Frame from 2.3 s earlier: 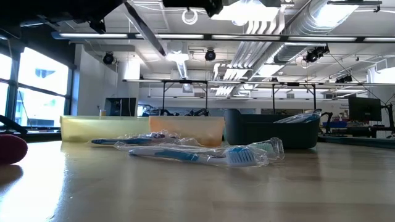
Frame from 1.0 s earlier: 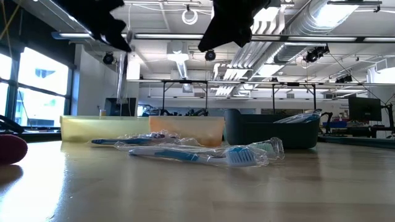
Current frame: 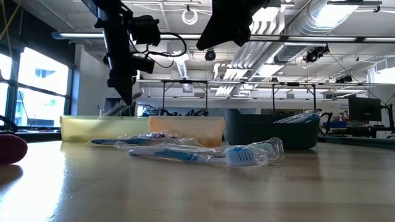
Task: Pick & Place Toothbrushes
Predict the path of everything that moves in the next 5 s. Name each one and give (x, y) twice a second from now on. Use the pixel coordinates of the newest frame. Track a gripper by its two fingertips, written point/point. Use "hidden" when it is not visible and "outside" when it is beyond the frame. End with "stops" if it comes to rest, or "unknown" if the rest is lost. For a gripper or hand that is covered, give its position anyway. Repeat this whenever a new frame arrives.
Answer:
robot's left gripper: (129, 102)/(129, 103) (129, 102)/(129, 104) (132, 101)/(131, 104) (136, 101)/(136, 104) (146, 94)/(146, 94) (135, 89)/(135, 89) (122, 82)/(122, 82) (122, 83)/(122, 83) (120, 103)/(117, 102) (111, 128)/(107, 128) (107, 142)/(103, 143)
robot's right gripper: (199, 47)/(200, 47) (199, 47)/(200, 47) (199, 47)/(200, 47) (199, 47)/(199, 47) (203, 50)/(203, 51) (207, 56)/(207, 56) (198, 49)/(199, 49) stops

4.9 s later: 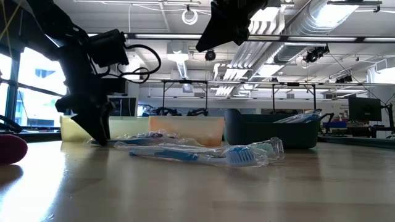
wrapped dark blue toothbrush: (132, 140) (130, 140) (129, 140) (135, 137) (141, 134) (151, 126) (168, 100) (186, 70) (204, 39) (203, 41) (207, 25)
robot's left gripper: (107, 141)/(104, 142) (107, 142)/(103, 143) (102, 142)/(101, 142) (106, 140)/(106, 139) (111, 138)/(111, 137) (118, 134)/(118, 134) (146, 106)/(146, 106) (169, 80)/(169, 80) (186, 53)/(186, 53) (183, 55)/(183, 55) (191, 40)/(190, 40)
robot's right gripper: (199, 49)/(199, 49) (199, 49)/(199, 49) (199, 49)/(199, 49) (199, 49)/(199, 49) (199, 49)/(199, 49) (199, 49)/(199, 49) (206, 56)/(206, 56) (220, 43)/(219, 43) (250, 77)/(250, 77) (265, 39)/(265, 39) (259, 40)/(259, 40)

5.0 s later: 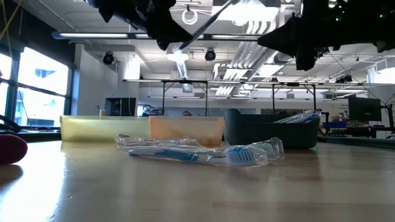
wrapped dark blue toothbrush: (207, 25) (216, 28) (226, 32) (232, 35) (230, 38) (229, 40) (230, 42) (231, 43) (255, 50) (268, 65) (259, 88)
robot's left gripper: (191, 40)/(190, 40) (194, 39)/(194, 39) (211, 50)/(211, 50) (214, 53)/(214, 52) (213, 55)/(213, 55) (211, 57)/(211, 57) (211, 58)/(211, 56) (210, 62)/(211, 57) (209, 63)/(210, 59) (207, 67)/(207, 63) (207, 67)/(207, 63)
robot's right gripper: (259, 40)/(259, 40) (253, 24)/(253, 33) (253, 21)/(253, 34) (248, 14)/(248, 27) (236, 19)/(237, 28) (236, 25)/(236, 25) (236, 26)/(236, 27) (237, 27)/(237, 27) (261, 24)/(262, 25) (279, 43)/(279, 44) (266, 75)/(266, 75)

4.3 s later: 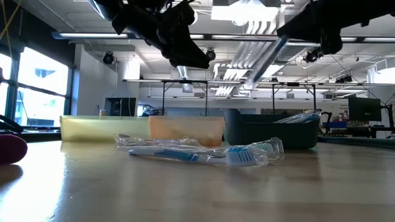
wrapped dark blue toothbrush: (272, 55) (263, 79) (254, 102) (258, 105) (265, 106) (280, 110) (295, 114) stops
robot's left gripper: (207, 67)/(207, 62) (207, 67)/(207, 63) (206, 68)/(207, 63) (206, 69)/(206, 64) (204, 71)/(204, 67) (201, 75)/(202, 72) (197, 78)/(198, 75) (182, 92)/(181, 90) (182, 78)/(178, 77) (176, 65)/(175, 65) (153, 46)/(153, 45)
robot's right gripper: (278, 32)/(278, 32) (273, 63)/(273, 63) (255, 85)/(255, 85) (251, 90)/(256, 95) (257, 93)/(262, 96) (262, 81)/(266, 83) (261, 60)/(264, 65) (262, 27)/(261, 37) (263, 22)/(263, 33) (247, 23)/(247, 34) (221, 38)/(224, 45)

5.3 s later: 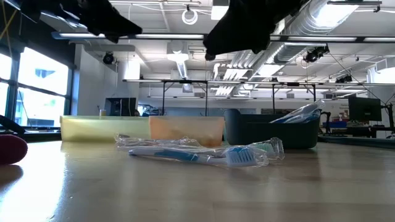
wrapped green toothbrush: (217, 149) (217, 149) (217, 149) (218, 149) (220, 148) (219, 147) (214, 128) (203, 94) (187, 68) (174, 45) (167, 28)
robot's left gripper: (142, 31)/(142, 31) (130, 17)/(130, 16) (130, 18)/(130, 18) (130, 19)/(130, 19) (130, 19)/(130, 19) (130, 19)/(130, 19) (130, 18)/(130, 18) (130, 18)/(130, 18) (130, 21)/(129, 20) (130, 20)/(129, 20) (138, 21)/(137, 18)
robot's right gripper: (207, 45)/(210, 52) (216, 93)/(218, 98) (214, 131)/(217, 132) (217, 151)/(220, 150) (224, 155)/(228, 153) (229, 158)/(229, 157) (228, 133)/(228, 133) (213, 88)/(213, 88) (195, 68)/(195, 68) (181, 44)/(181, 44) (177, 30)/(177, 30)

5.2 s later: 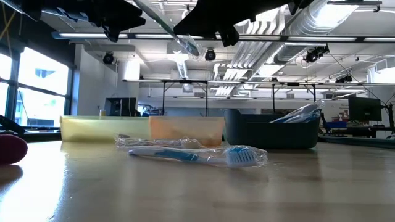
wrapped green toothbrush: (167, 28) (168, 27) (168, 27) (169, 29) (169, 30) (169, 30) (173, 50) (184, 71) (193, 96) (192, 106) (190, 110)
robot's left gripper: (145, 22)/(142, 14) (152, 16)/(148, 5) (155, 15)/(153, 9) (154, 13)/(153, 11) (153, 10)/(152, 8) (153, 10)/(152, 9) (158, 33)/(158, 32) (173, 54)/(173, 53) (185, 78)/(186, 77) (186, 94)/(186, 94) (183, 99)/(185, 96)
robot's right gripper: (176, 30)/(177, 30) (175, 27)/(175, 27) (175, 27)/(175, 28) (176, 29)/(176, 29) (174, 27)/(175, 29) (196, 5)/(201, 15) outside/(216, 8) (208, 21)/(210, 30) (209, 34)/(211, 43) (207, 40)/(209, 49) (207, 44)/(209, 52)

